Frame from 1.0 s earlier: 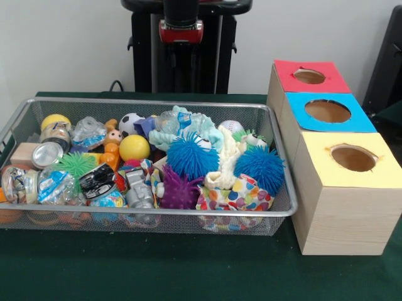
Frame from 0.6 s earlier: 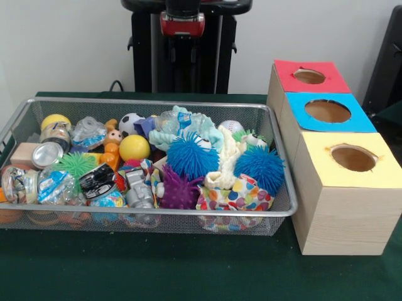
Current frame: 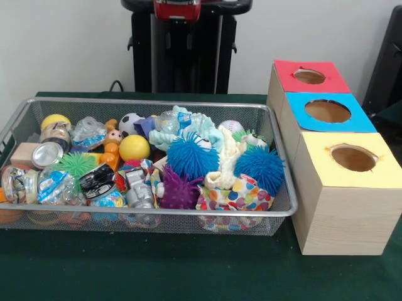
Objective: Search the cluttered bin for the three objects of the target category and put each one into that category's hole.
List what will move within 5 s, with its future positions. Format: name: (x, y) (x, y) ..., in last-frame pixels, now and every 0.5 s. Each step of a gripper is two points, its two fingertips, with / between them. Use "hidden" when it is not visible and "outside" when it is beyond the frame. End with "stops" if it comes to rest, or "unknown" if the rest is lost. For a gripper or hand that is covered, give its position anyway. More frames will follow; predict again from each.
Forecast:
gripper: (185, 48)/(168, 47) (194, 55)/(177, 56) (202, 65)/(186, 67) (204, 77)/(188, 80) (200, 85)/(183, 87) (183, 86)/(165, 88) (168, 73)/(149, 73) (178, 84)/(159, 85) (189, 99)/(171, 102) stops

